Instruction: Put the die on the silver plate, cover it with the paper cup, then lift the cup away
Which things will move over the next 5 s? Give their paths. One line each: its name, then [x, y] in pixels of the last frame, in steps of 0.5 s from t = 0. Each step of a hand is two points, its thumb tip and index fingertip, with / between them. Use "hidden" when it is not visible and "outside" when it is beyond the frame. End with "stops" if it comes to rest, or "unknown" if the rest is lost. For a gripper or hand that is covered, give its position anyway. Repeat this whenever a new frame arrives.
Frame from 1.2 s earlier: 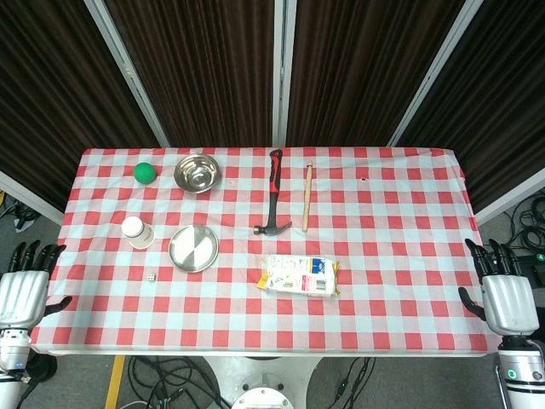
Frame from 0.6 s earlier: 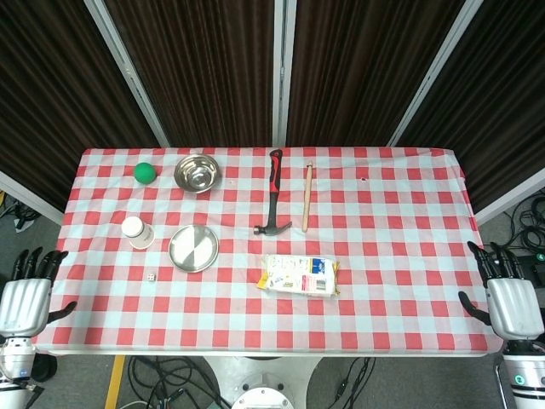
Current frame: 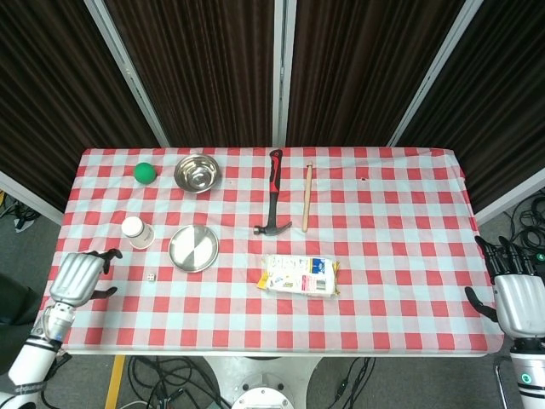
small white die: [151, 277] [151, 277] [151, 277] [164, 265] [180, 253] [186, 252] [186, 252] [186, 252] [186, 252] hidden hidden
white paper cup: [138, 233] [138, 233] [138, 233] [138, 233] [138, 233] [138, 233] [138, 233] [138, 233] [141, 232] [168, 239] [183, 243]
left robot hand: [116, 289]/[121, 256] [141, 284]/[144, 263] [151, 282]/[153, 269] [163, 270]/[166, 259] [174, 256]/[177, 236] [159, 249]/[160, 214] [129, 245]/[123, 212] [140, 243]/[131, 213] [146, 240]/[139, 217] [170, 247]/[167, 225] [186, 251]/[183, 228]

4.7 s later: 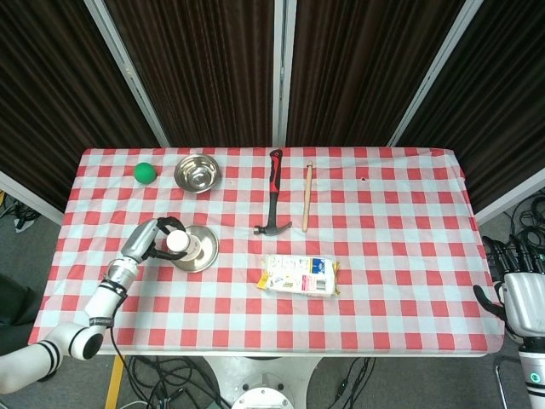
white paper cup: [184, 245] [182, 242] [186, 241] [189, 244] [181, 239] [177, 236] [183, 241] [183, 245] [180, 241] [173, 234] [150, 218]
round silver plate: [193, 248] [190, 245] [192, 247] [191, 246] [187, 243] [186, 244] [188, 246] [186, 245] [184, 244] [181, 241] [179, 240]
left robot hand: [186, 253]/[185, 230] [186, 249]/[182, 226] [191, 250]/[188, 227] [196, 255]/[195, 231] [187, 248]/[184, 224] [182, 244]/[179, 222] [187, 249]/[185, 227] [191, 256]/[190, 232] [185, 249]/[183, 226] [177, 242]/[174, 219] [155, 225]/[147, 203]
right robot hand: [475, 286]/[484, 237] [475, 286]/[484, 237] [473, 287]/[481, 238] [473, 288]/[480, 239] [468, 291]/[473, 242] [454, 297]/[453, 248] stops

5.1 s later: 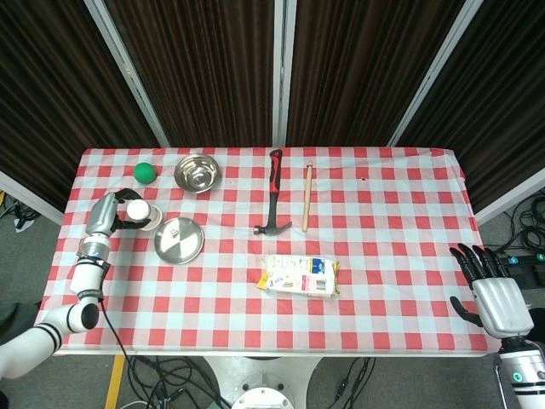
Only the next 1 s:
left robot hand: [150, 221]/[141, 199] [139, 215]/[123, 177] [73, 263]/[64, 223]
right robot hand: [452, 298]/[450, 249] [457, 297]/[456, 248] [460, 297]/[463, 248]

